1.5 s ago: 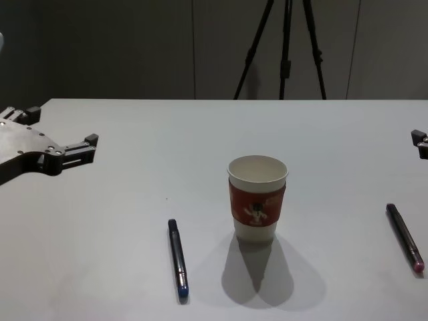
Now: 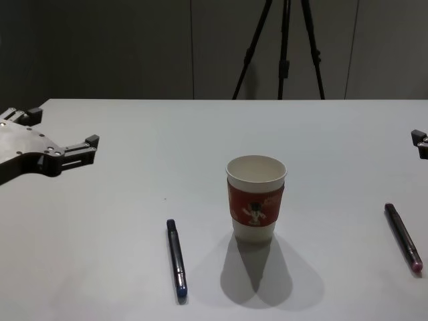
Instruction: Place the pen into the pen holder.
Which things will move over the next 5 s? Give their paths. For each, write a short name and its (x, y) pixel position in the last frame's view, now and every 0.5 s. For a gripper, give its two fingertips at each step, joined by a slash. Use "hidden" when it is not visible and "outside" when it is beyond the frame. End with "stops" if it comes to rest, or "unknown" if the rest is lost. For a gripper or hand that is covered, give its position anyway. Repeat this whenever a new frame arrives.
left gripper: (37, 115)/(95, 141) (43, 120)/(99, 147) (49, 125)/(104, 154) (67, 133)/(119, 162) (88, 141)/(138, 171) (106, 153)/(154, 183) (116, 163)/(164, 191) (120, 176)/(167, 202) (126, 189)/(173, 212) (136, 198)/(183, 220) (142, 207)/(189, 229)

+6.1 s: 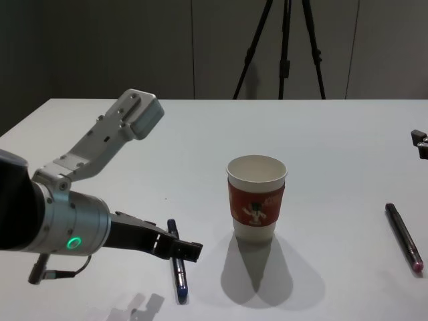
left gripper: (153, 230)/(199, 251) (155, 227)/(200, 249) (157, 229)/(203, 251) (162, 248)/(211, 266) (164, 247)/(212, 264) (166, 245)/(213, 261) (164, 248)/(211, 263) (160, 253)/(208, 268) (160, 255)/(208, 269) (159, 257)/(208, 271) (158, 260)/(208, 274)

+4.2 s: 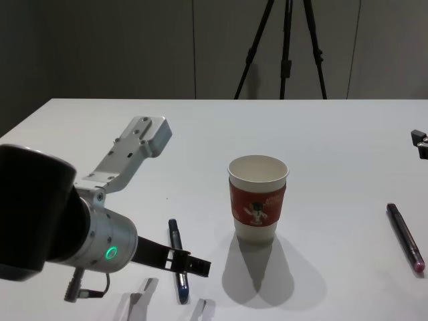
black pen with blue ends: (178, 258) (178, 258) (178, 258) (178, 258) (178, 258) (180, 258) (185, 259) (182, 243) (177, 224) (169, 196) (156, 166)
left gripper: (160, 255)/(208, 270) (159, 259)/(208, 272) (157, 262)/(208, 275) (156, 264)/(207, 277) (161, 265)/(202, 275) (172, 267)/(191, 271) (177, 267)/(186, 270) (172, 253)/(179, 256) (165, 236)/(172, 238) (155, 210)/(162, 213) (141, 182)/(147, 184)

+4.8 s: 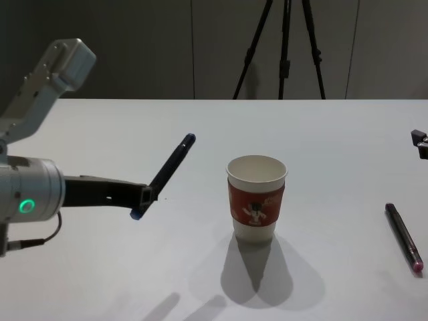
black pen with blue ends: (163, 177) (146, 149) (129, 122) (133, 103) (152, 91) (182, 78) (220, 65) (251, 63) (283, 63) (314, 62) (332, 63)
left gripper: (148, 192)/(154, 194) (130, 168)/(135, 170) (112, 144)/(115, 147) (114, 129)/(117, 132) (130, 121)/(133, 124) (159, 111)/(163, 114) (196, 102)/(202, 104) (226, 100)/(232, 102) (257, 99)/(263, 102) (287, 98)/(294, 100) (306, 98)/(313, 101)

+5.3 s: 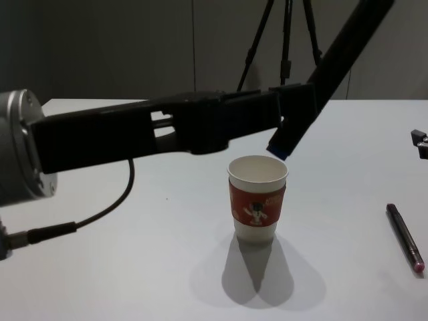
right gripper: (415, 136)/(427, 114) (415, 136)/(427, 114) (404, 132)/(427, 111) (401, 121)/(427, 104) (405, 108)/(427, 96) (410, 94)/(427, 89) (411, 77)/(421, 79) (411, 59)/(413, 69) (414, 47)/(403, 63) (427, 47)/(405, 65) (427, 41)/(405, 61)

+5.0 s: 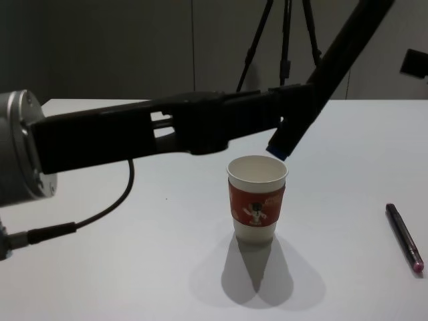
right gripper: (427, 41)/(405, 61) (427, 37)/(395, 58) (423, 33)/(382, 56) (406, 25)/(367, 51) (388, 22)/(352, 51) (376, 25)/(341, 52) (370, 26)/(338, 53) (371, 26)/(339, 52) (370, 27)/(340, 52) (365, 32)/(343, 49) (359, 36)/(347, 46)

